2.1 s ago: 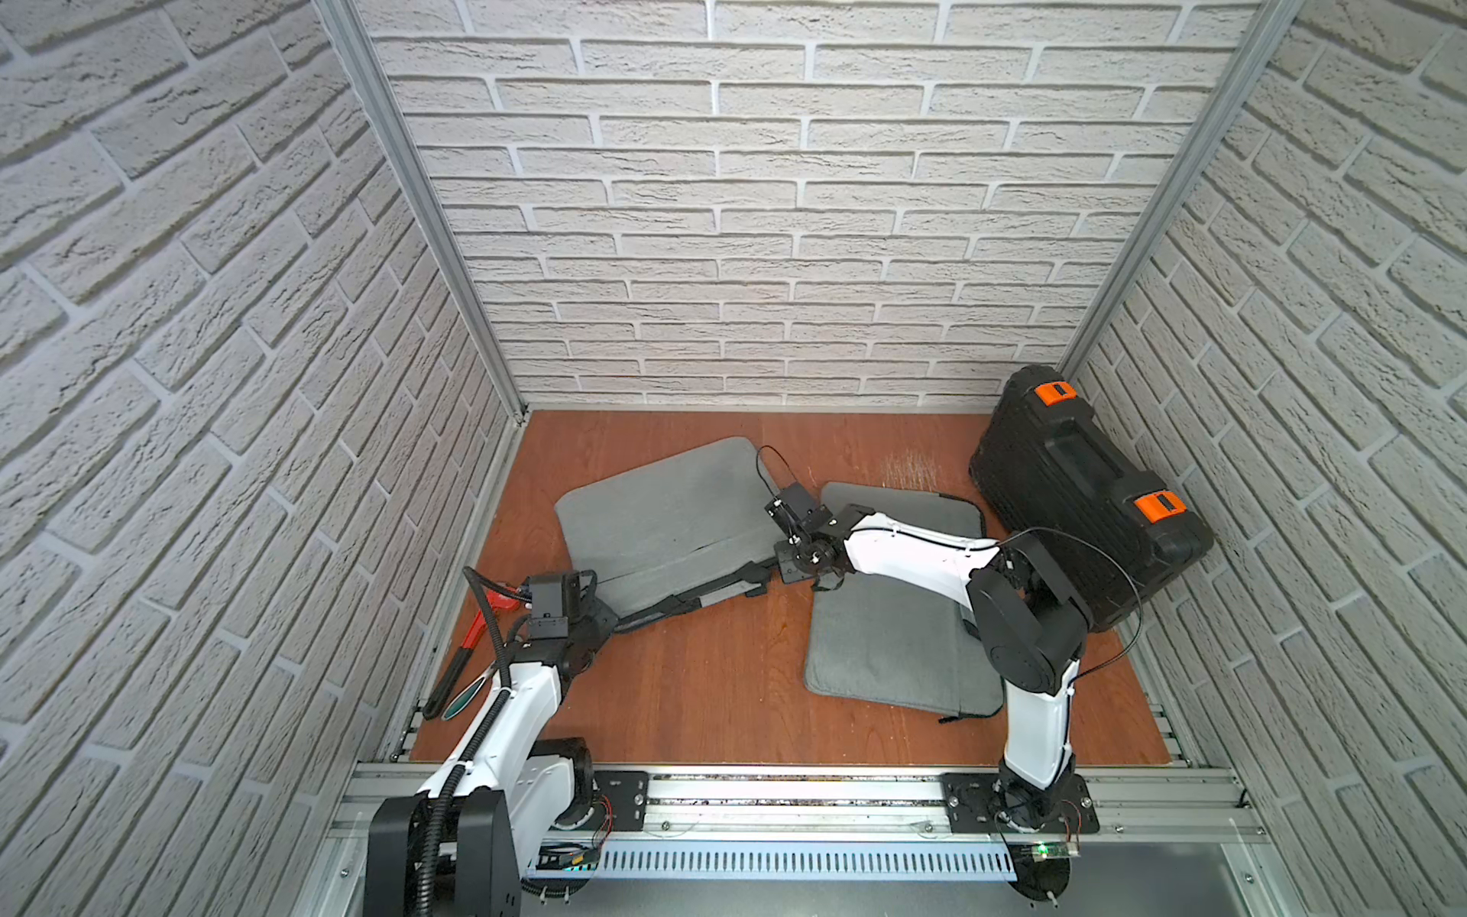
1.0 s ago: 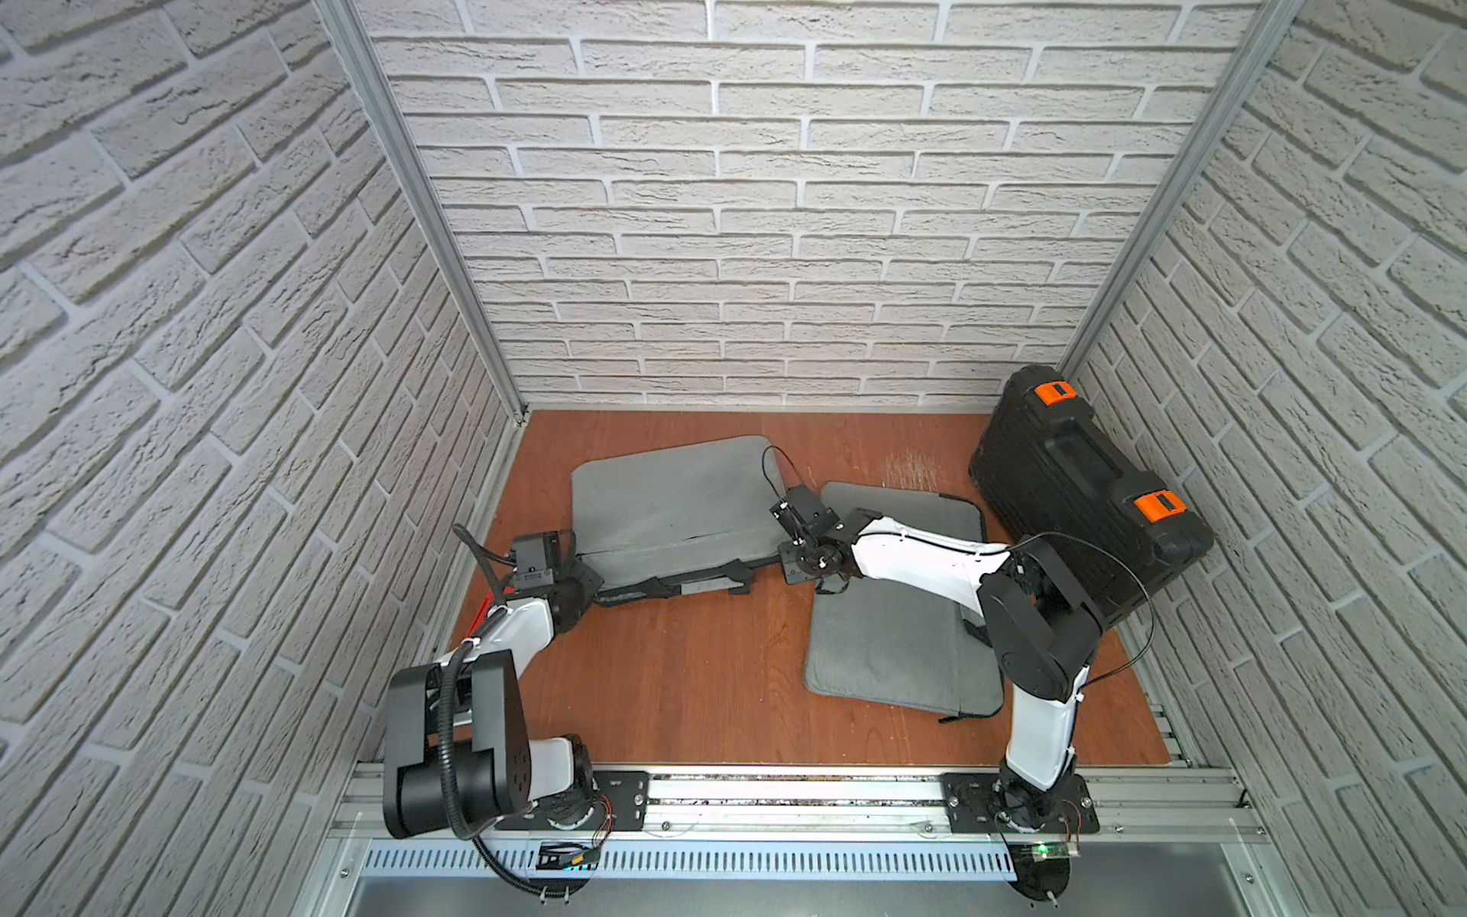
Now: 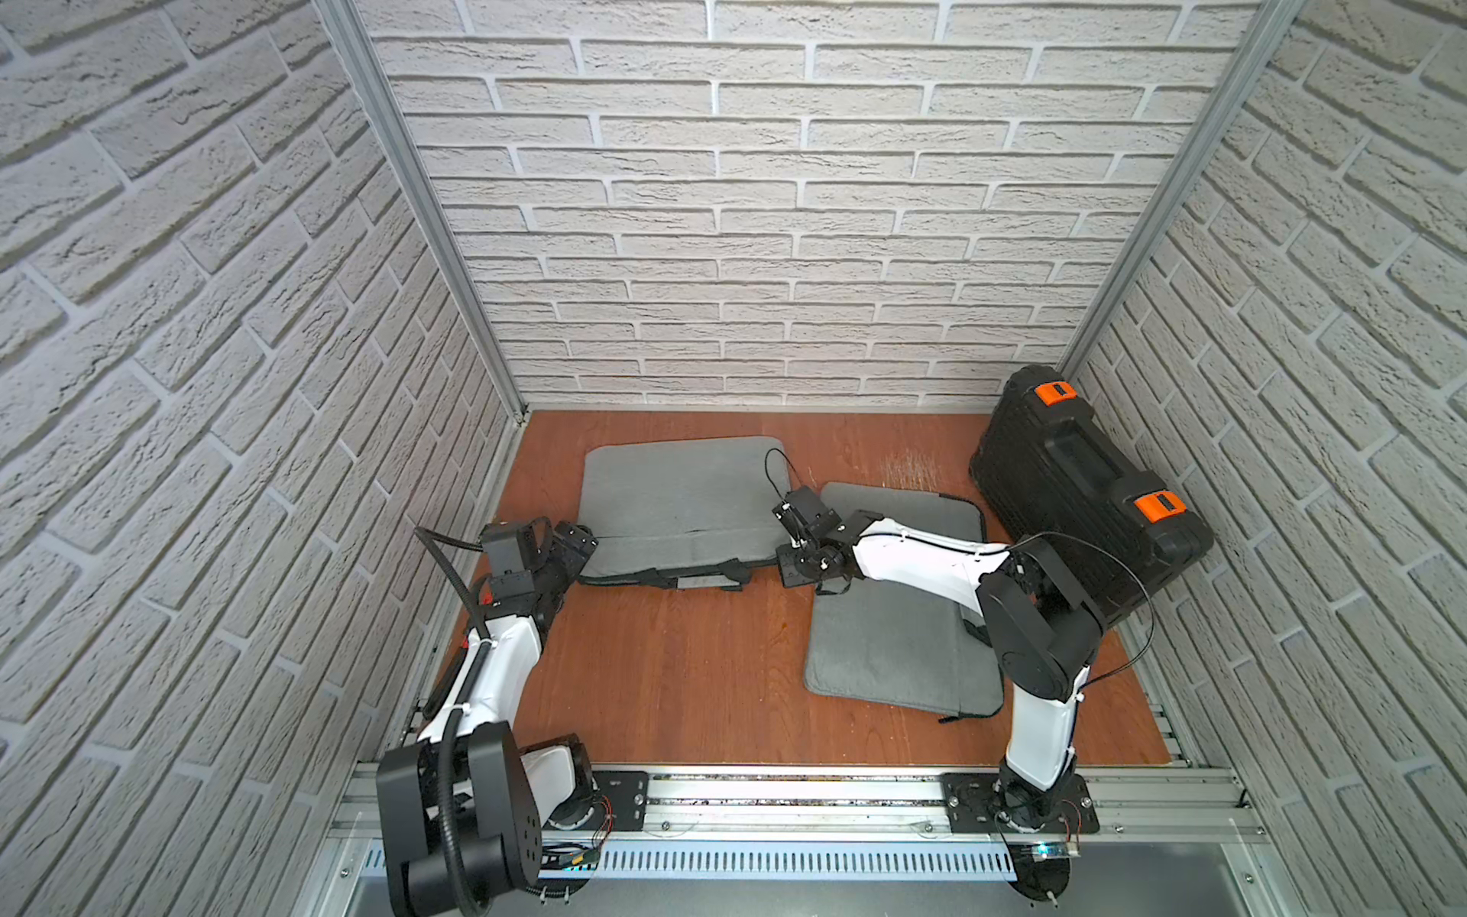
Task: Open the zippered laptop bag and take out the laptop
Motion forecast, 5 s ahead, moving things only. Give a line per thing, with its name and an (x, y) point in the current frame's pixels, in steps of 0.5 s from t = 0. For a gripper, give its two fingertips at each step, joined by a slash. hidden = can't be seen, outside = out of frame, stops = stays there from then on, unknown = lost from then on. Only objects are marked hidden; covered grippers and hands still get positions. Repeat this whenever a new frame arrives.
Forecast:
robot's left gripper: (562, 576)/(589, 531) (643, 598)/(682, 563) (685, 605)/(720, 578) (697, 597)/(715, 581) (705, 586)/(708, 582) (693, 586)/(697, 582) (680, 586)/(683, 582) (671, 583)/(675, 579) (669, 583)/(673, 580) (678, 576)/(690, 566) (678, 595)/(713, 568)
robot's right gripper: (793, 568)/(794, 568) (776, 590)/(778, 589) (757, 604)/(758, 603) (751, 607)/(753, 607) (752, 606)/(753, 606) (752, 604)/(753, 603) (756, 598)/(757, 597) (753, 591)/(754, 590) (754, 592)/(755, 591) (762, 595)/(764, 595) (765, 602)/(766, 602)

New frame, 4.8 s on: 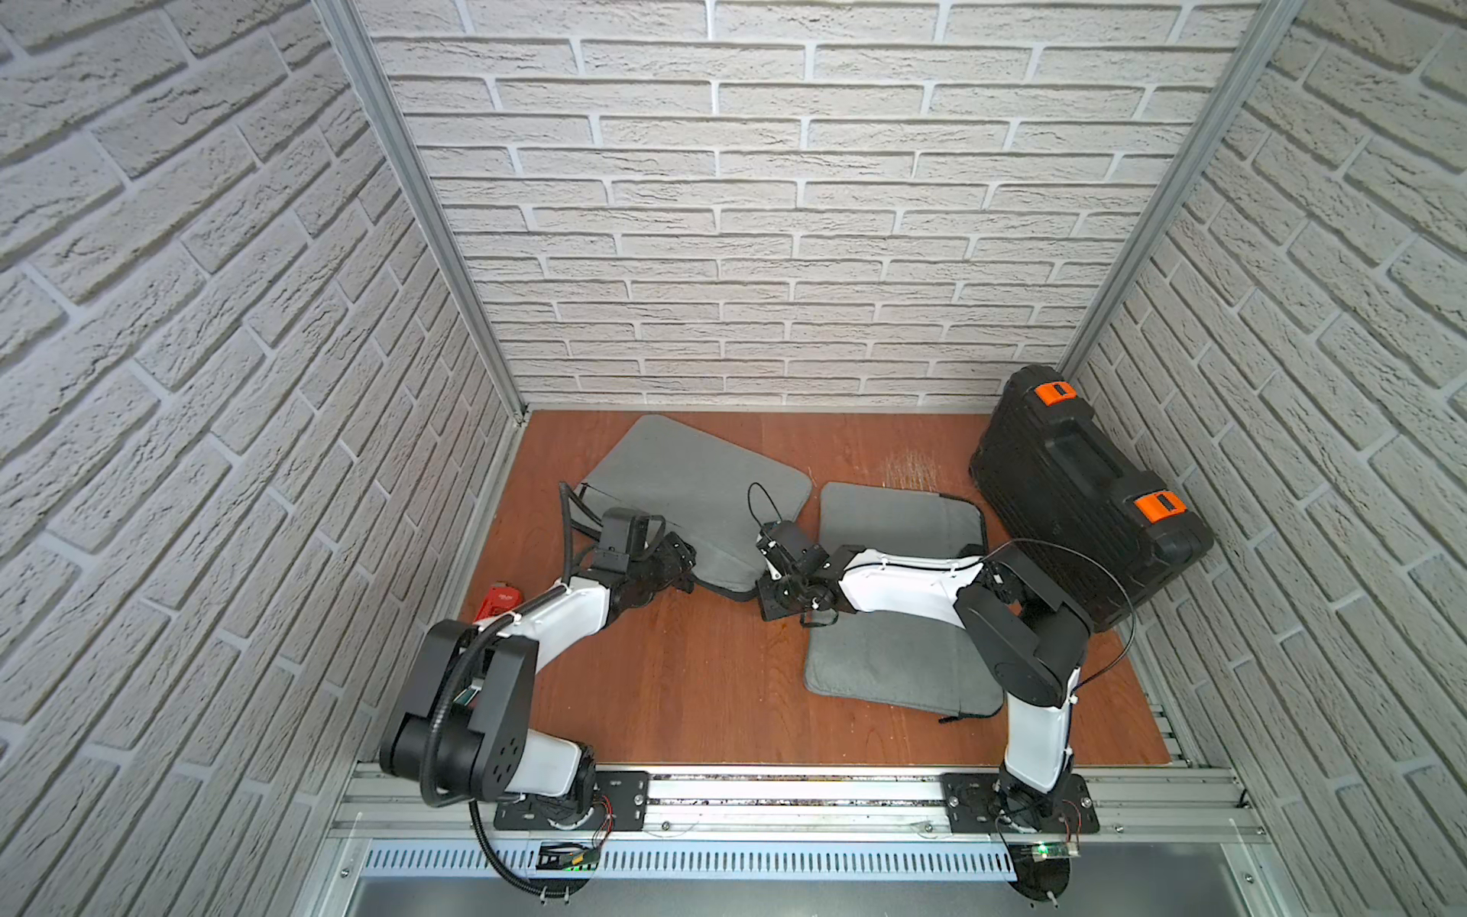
robot's left gripper: (665, 578)/(695, 553) (697, 603)/(727, 580) (720, 591)/(721, 590) (717, 591)/(719, 589) (714, 594)/(716, 592) (710, 596)/(712, 594) (709, 598)/(712, 596) (696, 606)/(717, 589) (617, 597)/(653, 558) (616, 608)/(640, 578) (657, 607)/(676, 587)
robot's right gripper: (765, 601)/(767, 601) (757, 610)/(758, 610) (754, 613)/(755, 613) (760, 604)/(761, 603) (767, 599)/(768, 599) (768, 597)/(769, 596) (769, 600)/(777, 597) (757, 600)/(801, 584) (743, 587)/(791, 568) (736, 579)/(784, 561) (736, 575)/(784, 557)

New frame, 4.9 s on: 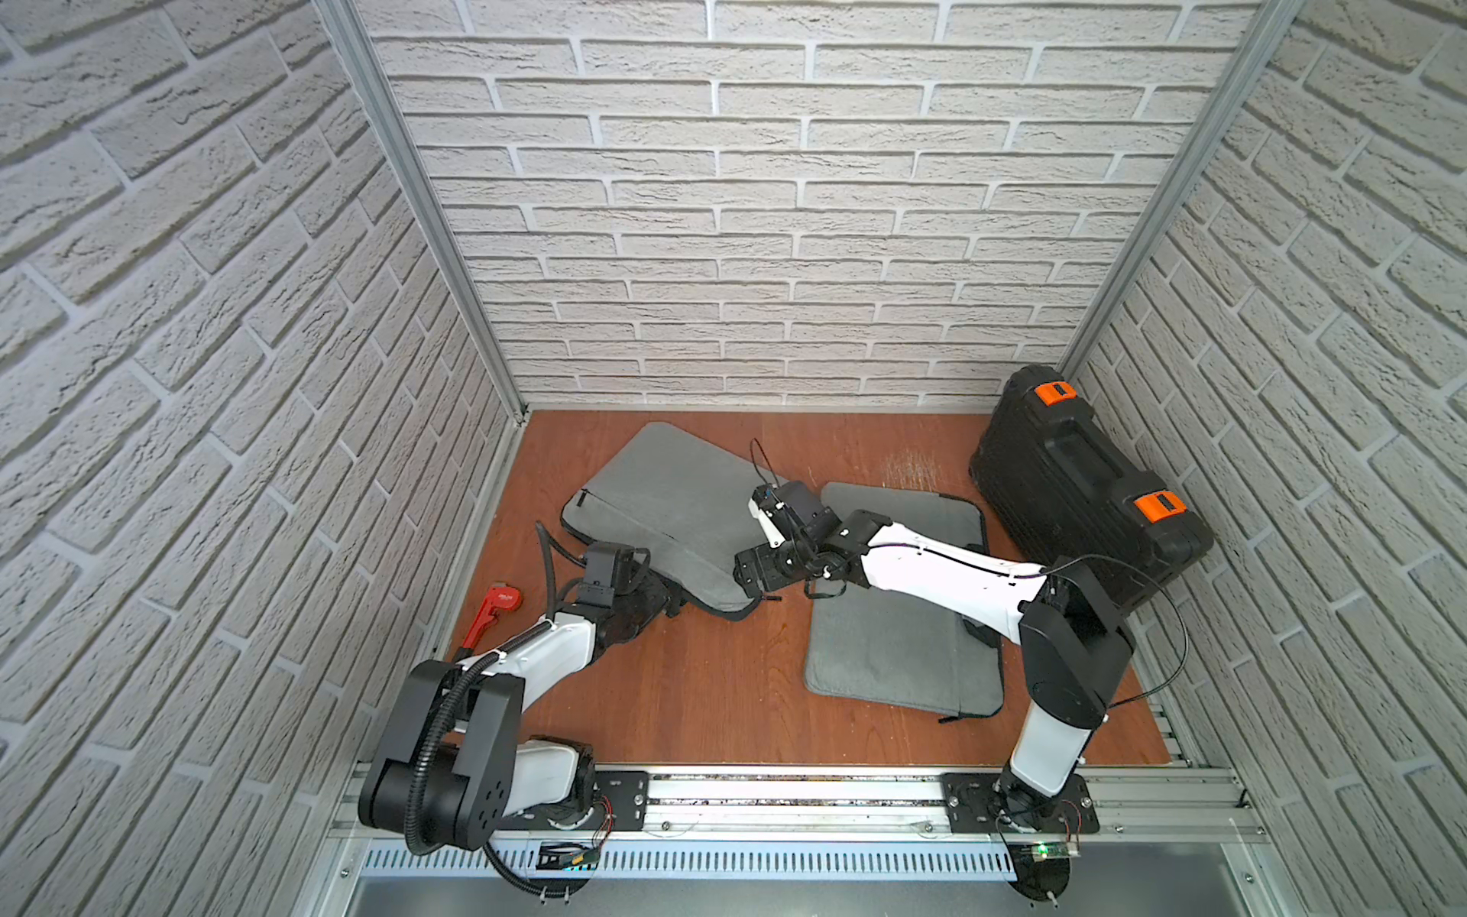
robot's left gripper: (652, 608)/(671, 588) (677, 594)/(682, 589) (683, 565)/(684, 564) (684, 554)/(690, 549) (618, 568)/(636, 548) (605, 582)/(627, 563) (616, 564)/(638, 547) (637, 555)/(639, 553) (639, 532)/(640, 530) stops
robot's right gripper: (736, 576)/(784, 558) (739, 568)/(788, 551) (729, 572)/(772, 554) (717, 587)/(754, 561) (719, 582)/(756, 557) (720, 575)/(758, 552) (720, 568)/(769, 543) (720, 569)/(769, 546) (712, 585)/(755, 554) (696, 594)/(733, 550) (677, 585)/(701, 551)

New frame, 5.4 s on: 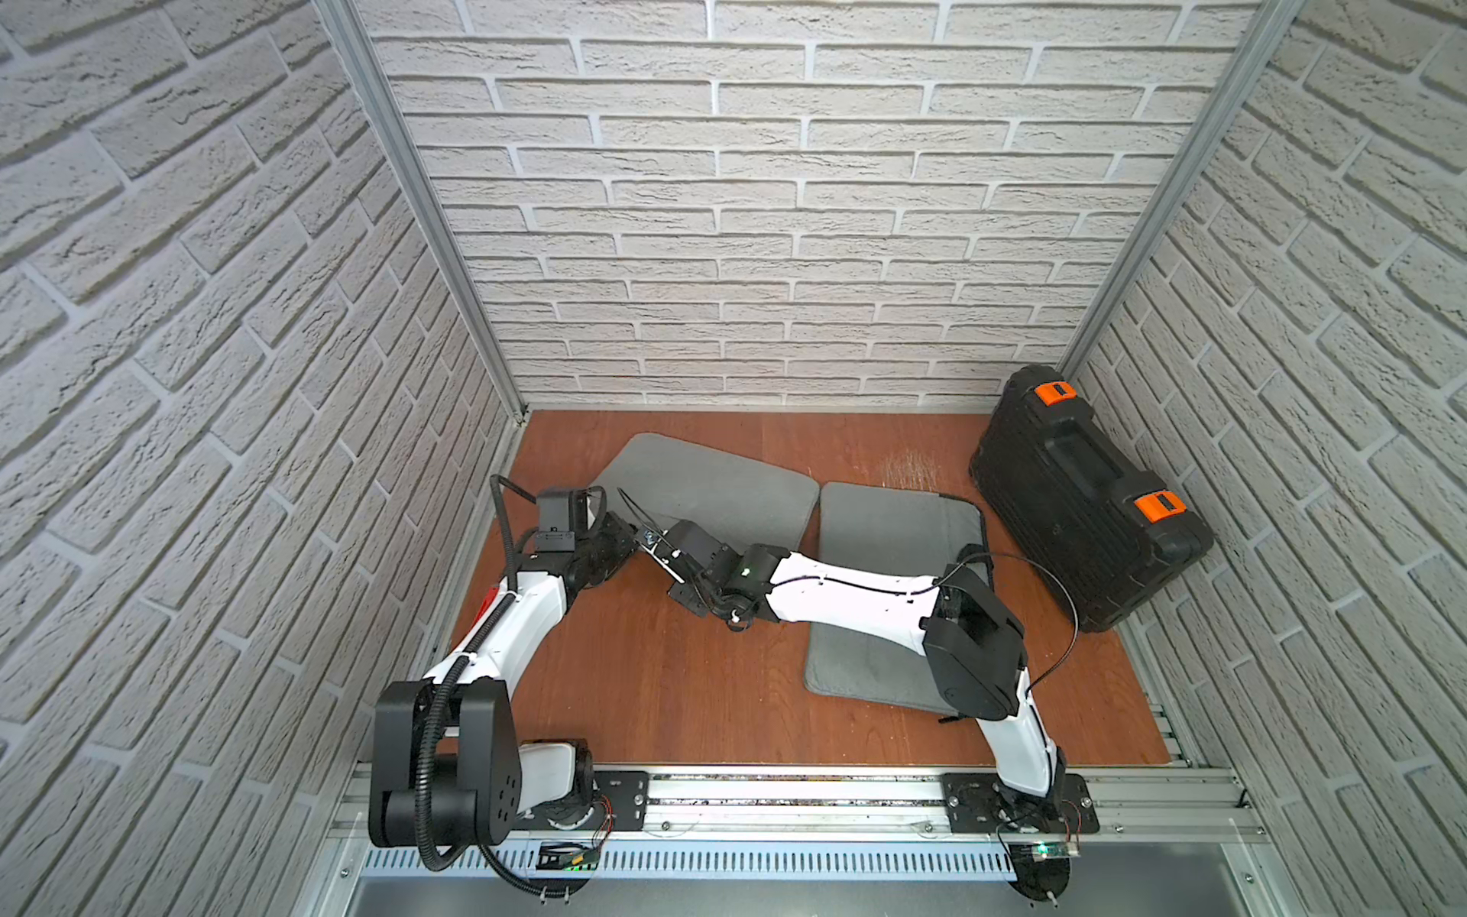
grey zippered laptop bag: (704, 509) (702, 515) (701, 523) (701, 530) (701, 533) (699, 536) (699, 536) (695, 536) (689, 537) stops
robot's left gripper: (634, 540)/(639, 534) (618, 543)/(638, 518) (625, 568)/(653, 527) (647, 533)/(648, 531) (647, 525)/(648, 523) (645, 526)/(646, 524) (609, 547)/(633, 505) (601, 581)/(621, 543) (640, 580)/(657, 551) (656, 572)/(670, 548) (670, 553)/(676, 540)
robot's right gripper: (686, 568)/(687, 565) (682, 568)/(683, 566) (672, 561)/(673, 559) (667, 579)/(691, 549) (661, 585)/(697, 539) (679, 552)/(698, 533) (691, 536)/(695, 533) (692, 525)/(695, 522) stops

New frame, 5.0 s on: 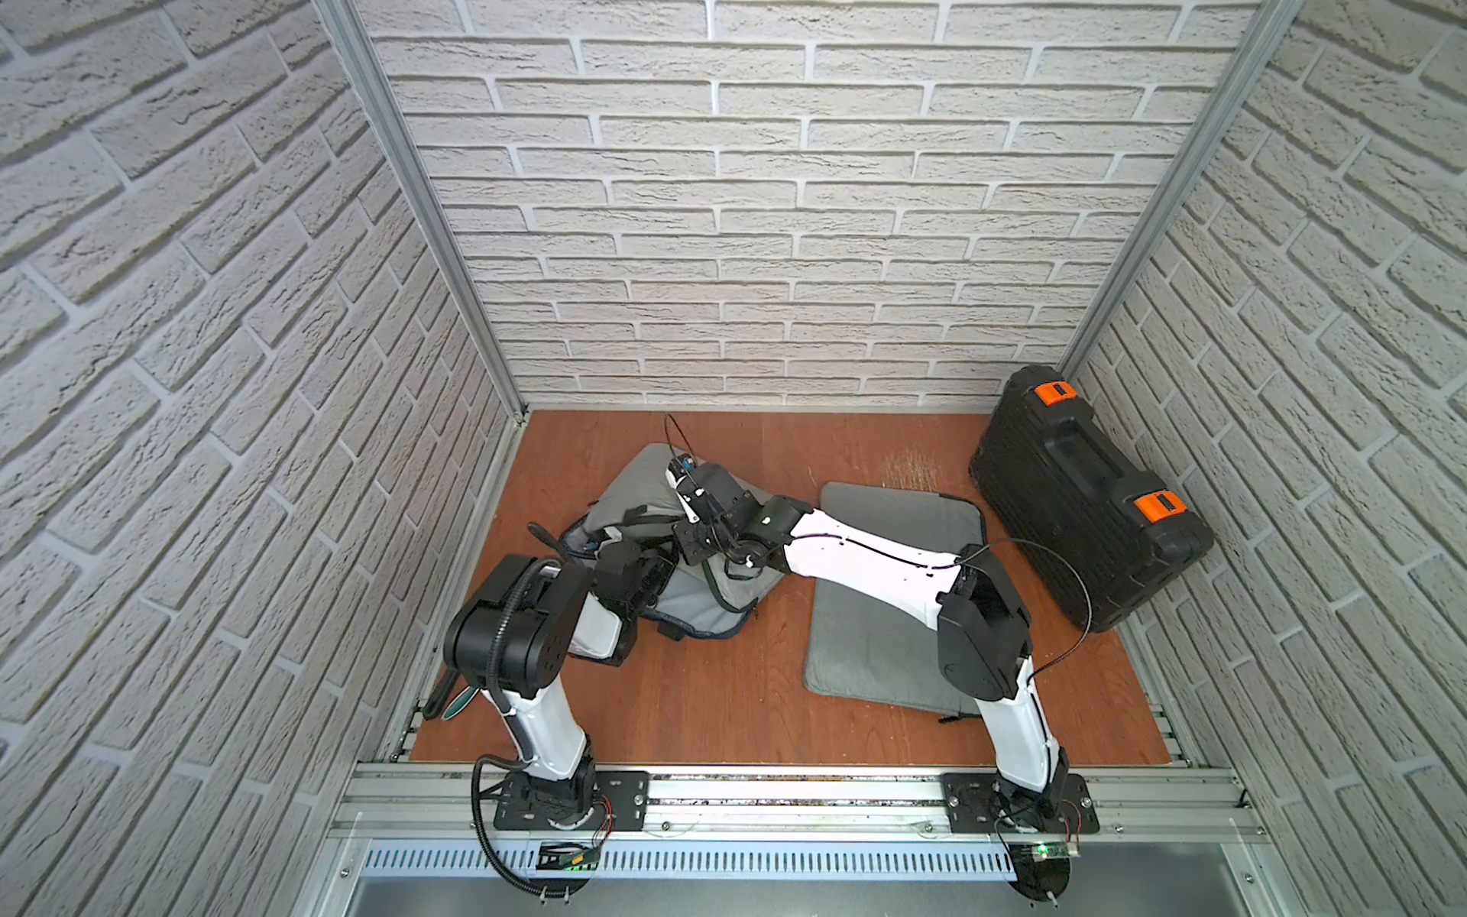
grey zippered laptop bag: (683, 539) (683, 539) (678, 530) (678, 525) (690, 509) (699, 493) (699, 475) stops
silver laptop: hidden hidden hidden hidden hidden (644, 555) (630, 561) (618, 572) (604, 587) (596, 598) (594, 607)
robot's left gripper: (670, 553)/(676, 540) (678, 540)/(682, 529) (680, 524)/(682, 519) (668, 529)/(671, 523) (644, 550)/(647, 543) (626, 560)/(631, 553) (612, 558)/(616, 552) (600, 578)/(605, 572) (592, 589)/(597, 582) (586, 611)/(591, 604) (584, 617)/(588, 609)
robot's right gripper: (681, 528)/(685, 526) (681, 530)/(685, 528) (686, 524)/(689, 522) (683, 521)/(687, 519) (688, 511)/(692, 509) (689, 495)/(692, 492) (688, 482)/(691, 479) (686, 508)/(715, 483) (697, 497)/(741, 470) (747, 566)/(754, 563) (738, 583)/(744, 581)

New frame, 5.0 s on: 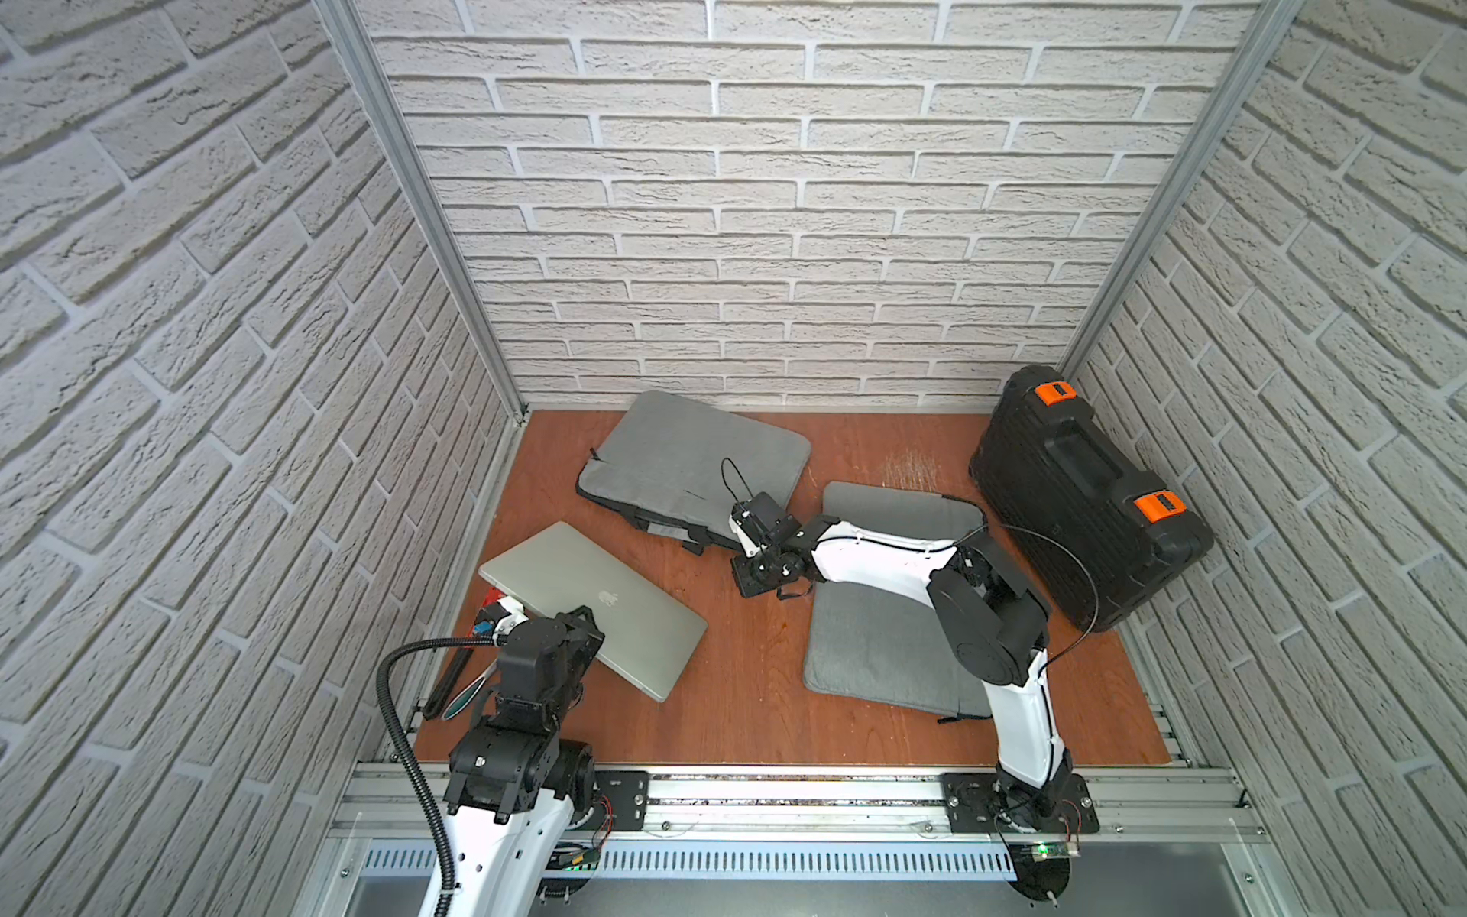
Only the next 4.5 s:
silver laptop: (594, 608) (589, 591) (597, 595) (604, 598) (610, 598) (613, 597) (616, 590) (630, 572) stops
robot's left gripper: (584, 617)/(588, 609) (581, 605)/(584, 597) (585, 603)/(588, 596) (585, 623)/(589, 608) (586, 643)/(594, 616) (587, 638)/(603, 598) (594, 634)/(618, 586) (617, 609)/(643, 564) (630, 619)/(651, 573) (634, 631)/(652, 583)
robot's right gripper: (738, 583)/(744, 581) (746, 553)/(753, 551) (752, 527)/(763, 525) (758, 549)/(779, 546) (730, 593)/(748, 589) (719, 614)/(737, 609) (717, 618)/(735, 612) (723, 606)/(741, 600) (734, 594)/(752, 588) (745, 582)/(764, 577)

